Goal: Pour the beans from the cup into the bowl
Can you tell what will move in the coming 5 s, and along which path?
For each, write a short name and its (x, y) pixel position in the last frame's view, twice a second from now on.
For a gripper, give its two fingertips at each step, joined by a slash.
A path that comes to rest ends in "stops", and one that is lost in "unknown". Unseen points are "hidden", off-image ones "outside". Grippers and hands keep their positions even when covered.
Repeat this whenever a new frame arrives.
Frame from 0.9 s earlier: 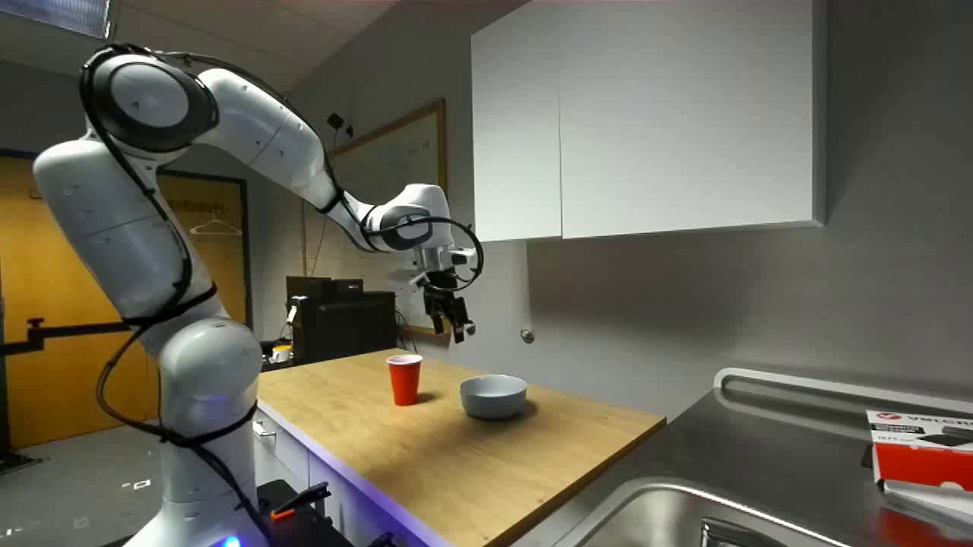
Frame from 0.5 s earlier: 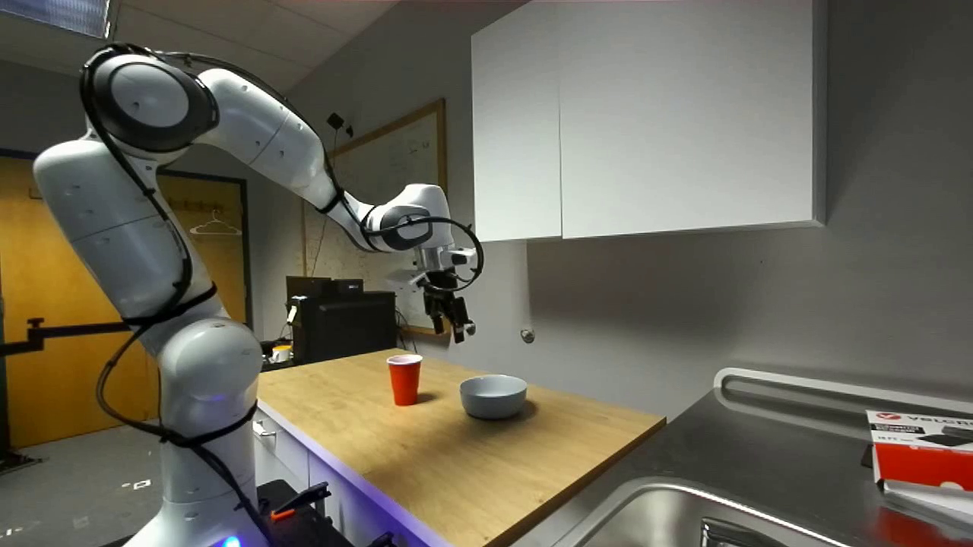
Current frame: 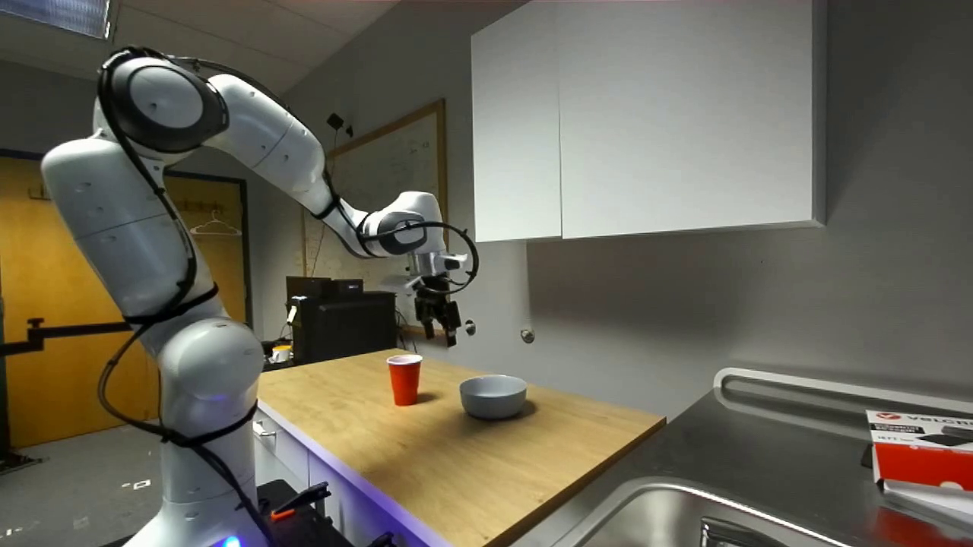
red plastic cup: (404, 380) (404, 380) (404, 380) (404, 380) (404, 380) (420, 377) (436, 373) (450, 369) (458, 361) (465, 354) (465, 354)
gripper: (452, 344)/(432, 338) (421, 348)/(397, 350) (405, 346)/(379, 352) (400, 361)/(372, 364) (400, 372)/(381, 373) (398, 374)/(396, 375) (418, 368)/(417, 369) (440, 357)/(438, 357) (437, 350)/(435, 349) (456, 343)/(455, 343) (462, 337)/(460, 337)

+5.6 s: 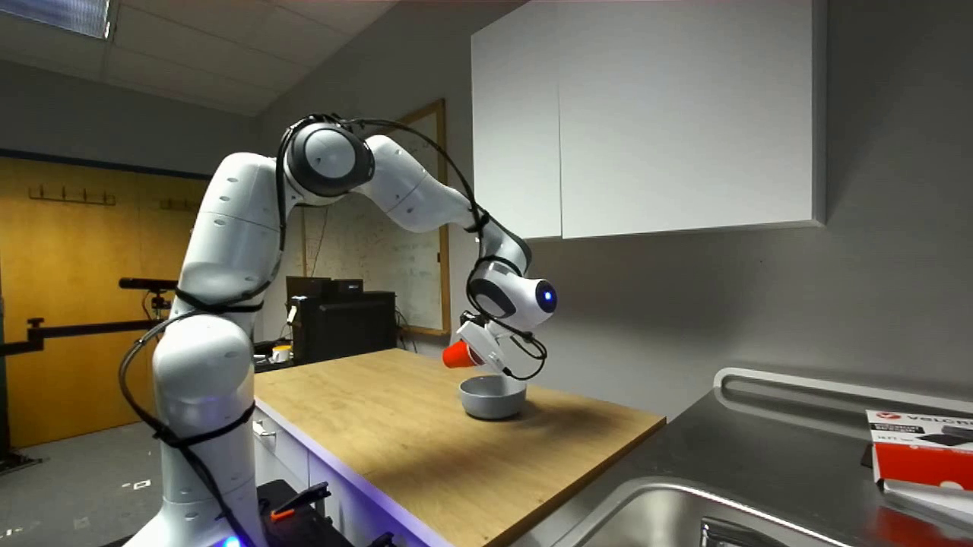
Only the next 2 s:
gripper: (462, 341)/(461, 340) (464, 339)/(464, 338) (471, 336)/(470, 335) (478, 333)/(477, 331) (479, 329)/(479, 327)

